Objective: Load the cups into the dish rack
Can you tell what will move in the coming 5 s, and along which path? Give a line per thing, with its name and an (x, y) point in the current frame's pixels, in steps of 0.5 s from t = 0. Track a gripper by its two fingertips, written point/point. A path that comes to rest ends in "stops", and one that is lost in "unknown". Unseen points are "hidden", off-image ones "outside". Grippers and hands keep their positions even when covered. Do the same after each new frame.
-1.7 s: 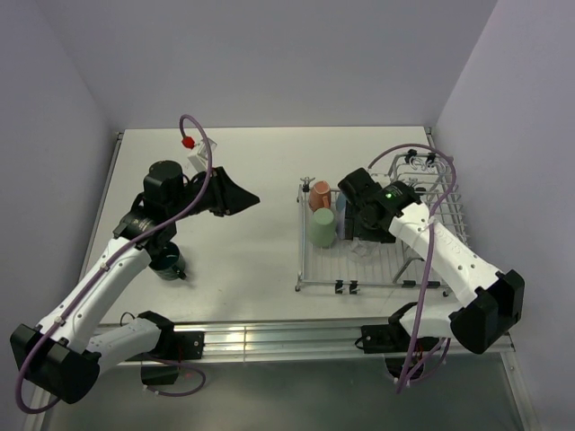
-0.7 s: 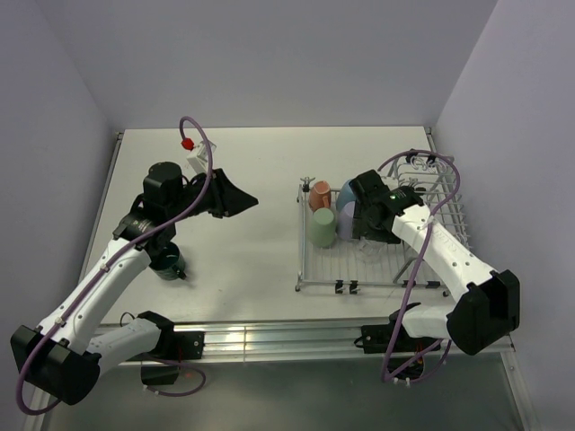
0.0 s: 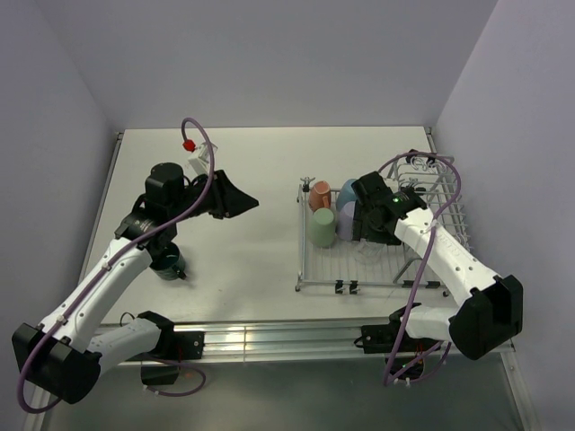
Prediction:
dark green mug: (167, 262) (167, 262) (167, 262) (167, 262) (167, 262) (167, 262) (167, 262) (167, 261) (174, 245) (214, 177) (251, 183)
robot's left gripper: (251, 201)/(257, 201) (251, 201)/(258, 201) (251, 201)/(259, 202) (251, 203)/(259, 203) (208, 203)/(222, 199) (168, 245)/(181, 237) (161, 249)/(173, 239) (169, 252)/(177, 246) (181, 235)/(182, 234) (220, 169)/(221, 168) (247, 182)/(247, 182)
robot's right gripper: (362, 240)/(388, 243) (362, 244)/(388, 246) (360, 247)/(390, 249) (357, 245)/(389, 246) (323, 233)/(352, 231) (288, 224)/(314, 219) (291, 228)/(316, 222) (290, 228)/(315, 222) (291, 228)/(316, 222) (297, 202)/(323, 198) (290, 180)/(315, 173)

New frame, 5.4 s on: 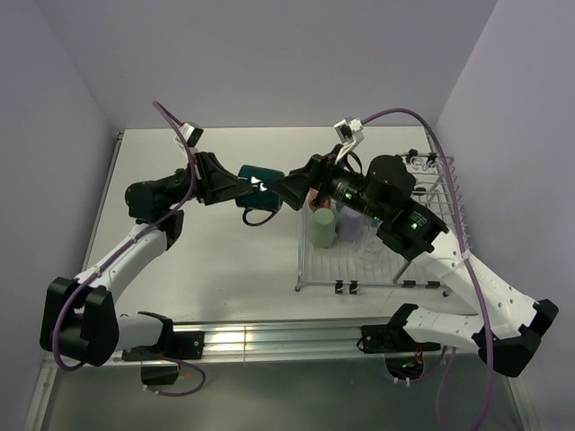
dark green mug: (260, 190) (260, 190) (260, 191) (259, 192) (262, 191) (263, 192) (268, 193) (277, 194) (295, 208) (322, 218) (335, 236)
robot's left gripper: (254, 186)/(254, 186) (255, 186)/(254, 186) (254, 186)/(253, 186) (254, 188)/(253, 188) (255, 185)/(255, 184) (256, 183)/(256, 182) (258, 184)/(253, 183) (257, 182)/(251, 186) (252, 166)/(252, 169) (247, 159)/(250, 160) (245, 164)/(249, 163)
robot's right gripper: (269, 182)/(289, 172) (266, 186)/(288, 176) (261, 192)/(280, 179) (261, 196)/(278, 182) (263, 203)/(279, 185) (264, 206)/(279, 188) (269, 207)/(285, 191) (277, 207)/(295, 193) (294, 219)/(318, 211) (323, 222)/(353, 219) (333, 237)/(367, 238)

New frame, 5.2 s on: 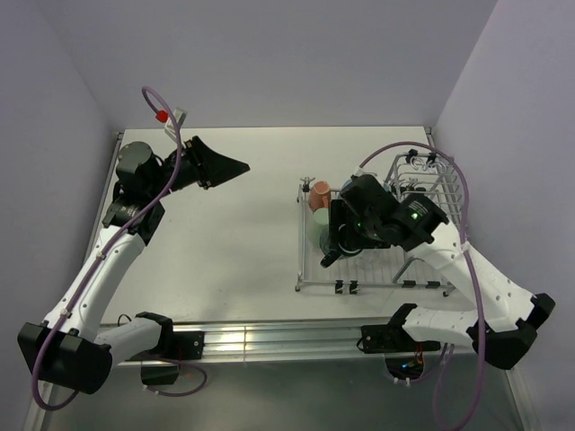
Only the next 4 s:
dark green mug: (340, 242) (337, 249) (339, 252) stops
robot's left gripper: (243, 166)/(248, 165) (240, 171)/(244, 170) (239, 175)/(243, 174) (239, 175)/(243, 174) (238, 176)/(242, 175) (238, 177)/(242, 176) stops
robot's right gripper: (331, 242)/(364, 242) (325, 248)/(358, 247) (328, 254)/(360, 253) stops

